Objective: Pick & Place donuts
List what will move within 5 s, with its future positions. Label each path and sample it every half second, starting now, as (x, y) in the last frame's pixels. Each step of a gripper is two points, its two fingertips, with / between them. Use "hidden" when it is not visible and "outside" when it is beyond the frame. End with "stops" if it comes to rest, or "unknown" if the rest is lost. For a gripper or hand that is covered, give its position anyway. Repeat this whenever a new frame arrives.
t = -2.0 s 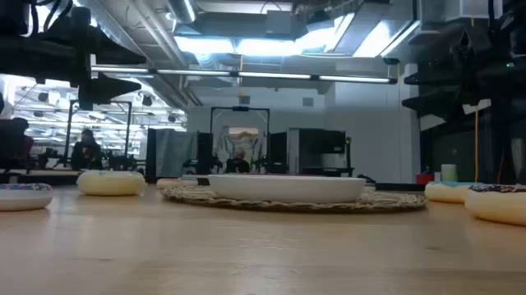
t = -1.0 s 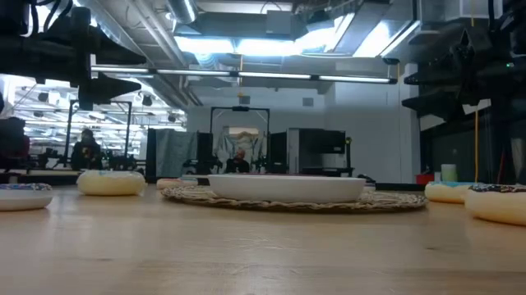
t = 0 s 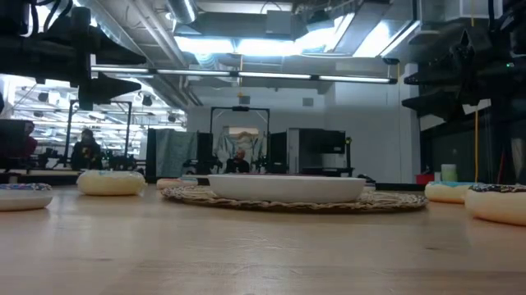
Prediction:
robot's left gripper: (142, 86)/(146, 63) (142, 86)/(146, 62) (142, 83)/(145, 62) (142, 56)/(147, 36) (146, 22)/(156, 6) (162, 13)/(176, 1) (176, 28)/(196, 15) (173, 60)/(195, 43) (156, 92)/(182, 79) (141, 121)/(162, 119) (123, 138)/(140, 142)

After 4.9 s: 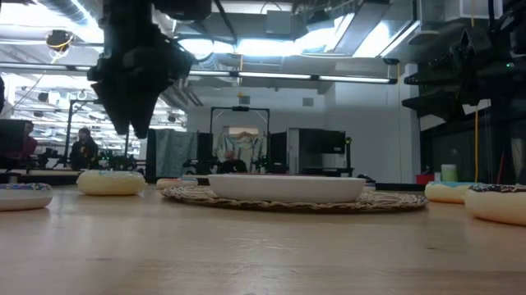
large white-frosted donut: (111, 183) (111, 183) (111, 183) (108, 181) (108, 176) (123, 159) (161, 123) (193, 100) (218, 96) (252, 134) (269, 163)
robot's left gripper: (124, 135)/(141, 138) (118, 156)/(128, 165) (119, 175)/(120, 190) (109, 180)/(110, 192) (107, 183)/(107, 189) (126, 160)/(127, 162) (170, 120)/(170, 119) (191, 91)/(190, 90) (217, 98)/(215, 97) (252, 137)/(251, 138) (267, 168)/(265, 170)

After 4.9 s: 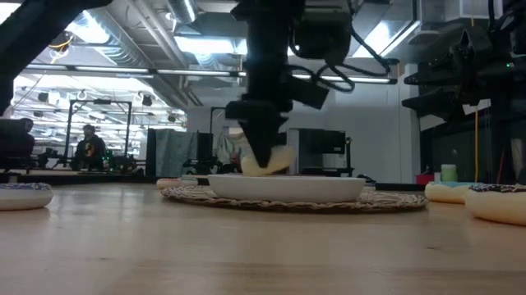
large white-frosted donut: (268, 161) (273, 170) (275, 174) stops
robot's left gripper: (265, 163)/(263, 166) (271, 178)/(268, 181) (268, 178)/(264, 182) (274, 166)/(266, 176) (274, 119)/(277, 125) (258, 87)/(266, 81) (212, 68)/(222, 60) (126, 79)/(134, 74) (61, 119)/(66, 121) (20, 158)/(20, 167) (9, 179)/(12, 189)

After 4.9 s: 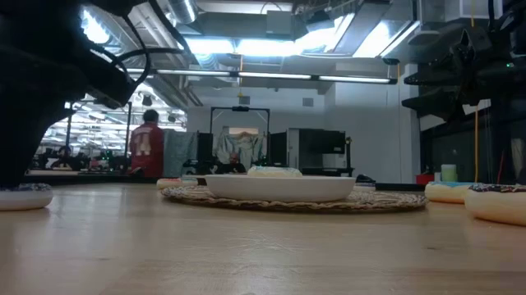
dark blue sprinkled donut: (18, 197) (19, 197) (20, 197) (15, 197) (58, 169) (100, 141) (143, 120) (187, 132) (230, 144) hidden hidden
robot's left gripper: (7, 177)/(7, 187) (18, 189)/(19, 201) (17, 193)/(17, 199) (0, 197)/outside (33, 154)/(32, 154) (83, 122)/(82, 122) (146, 119)/(146, 119) (199, 123)/(199, 123) (237, 137)/(237, 137) (261, 160)/(261, 160) (275, 174)/(275, 174)

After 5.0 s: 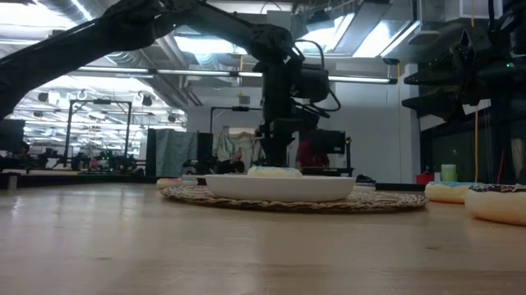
robot's left gripper: (275, 174)/(275, 174) (275, 184)/(275, 184) (275, 173)/(278, 173) (265, 159)/(276, 160) (254, 130)/(270, 131) (235, 122)/(250, 124) (206, 128)/(221, 131) (188, 142)/(204, 147) (178, 157)/(194, 161) (174, 169)/(190, 174) (174, 175)/(189, 180)

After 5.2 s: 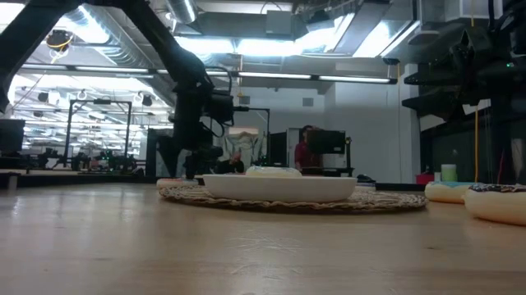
small pale-frosted donut: (188, 181) (187, 181) (187, 179) (193, 168) (205, 148) (230, 140) (257, 154) hidden hidden hidden hidden
robot's left gripper: (174, 179)/(188, 184) (179, 181)/(187, 184) (183, 183)/(185, 184) (186, 172)/(187, 172) (204, 147)/(204, 147) (228, 141)/(228, 141) (258, 153)/(258, 153) (266, 176)/(267, 176) (267, 179)/(268, 179) (271, 171)/(278, 174) (261, 171)/(267, 175)

